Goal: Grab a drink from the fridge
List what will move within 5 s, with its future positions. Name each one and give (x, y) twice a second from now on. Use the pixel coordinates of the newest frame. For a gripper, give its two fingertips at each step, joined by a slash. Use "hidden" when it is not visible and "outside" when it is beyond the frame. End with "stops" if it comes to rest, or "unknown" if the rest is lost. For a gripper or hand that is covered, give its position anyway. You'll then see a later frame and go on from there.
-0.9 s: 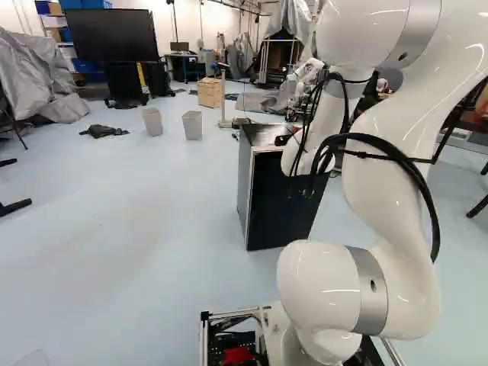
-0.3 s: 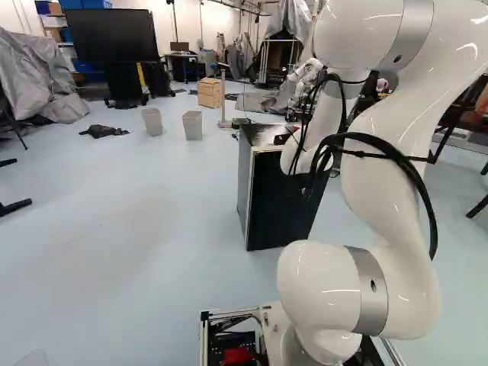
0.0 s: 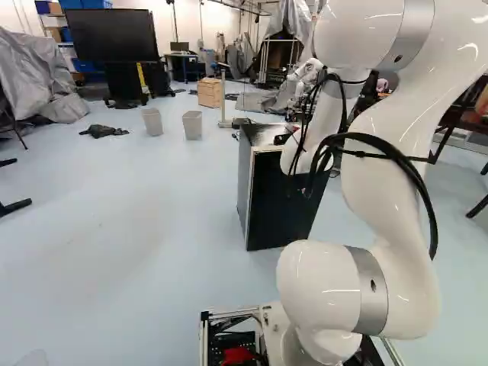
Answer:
robot's right gripper: (270, 170)/(295, 166) (270, 175)/(296, 171) (271, 168)/(299, 166) (279, 153)/(309, 153) (282, 143)/(312, 144) (284, 139)/(312, 139) (285, 135)/(311, 135) (283, 131)/(309, 132) (288, 130)/(302, 131) (291, 125)/(301, 125) (292, 119)/(302, 119)

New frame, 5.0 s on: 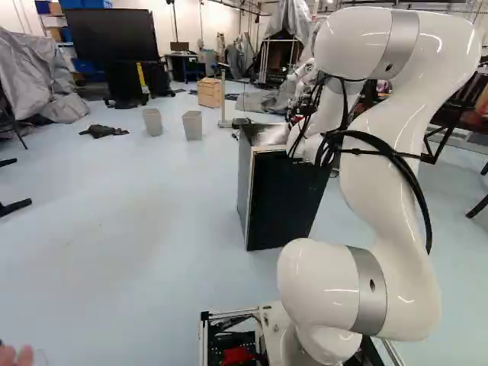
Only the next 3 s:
red drink can: (297, 126) (294, 124) hidden hidden (274, 146) (273, 152) (271, 162)
robot's right gripper: (292, 119)/(302, 119) (290, 120)/(300, 120) (285, 122)/(295, 122) (276, 128)/(287, 128) (268, 140)/(280, 140) (264, 153)/(276, 152) (262, 161)/(274, 160)

